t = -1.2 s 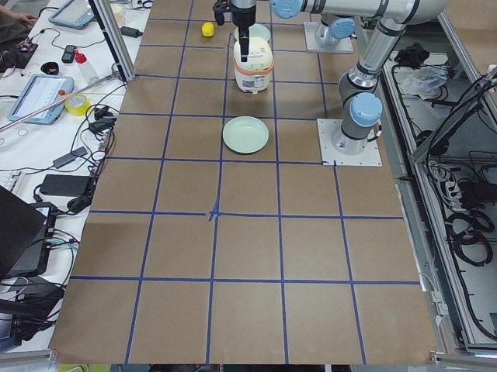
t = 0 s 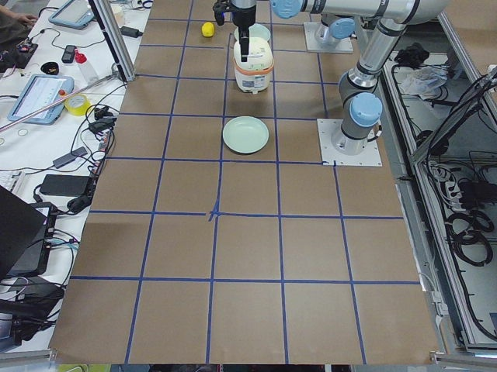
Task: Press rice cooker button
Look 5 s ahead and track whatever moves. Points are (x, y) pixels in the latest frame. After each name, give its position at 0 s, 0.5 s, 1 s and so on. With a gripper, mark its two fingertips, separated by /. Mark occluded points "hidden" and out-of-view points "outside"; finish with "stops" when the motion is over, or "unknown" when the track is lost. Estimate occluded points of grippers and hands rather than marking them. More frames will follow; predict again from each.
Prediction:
right gripper: outside outside (253, 13)/(253, 12) (254, 18)/(253, 17) (254, 28)/(254, 26) (254, 34)/(254, 32) (254, 37)/(254, 35) (253, 40)/(253, 38) (253, 36)/(253, 35) (253, 27)/(253, 25) (253, 13)/(253, 12)

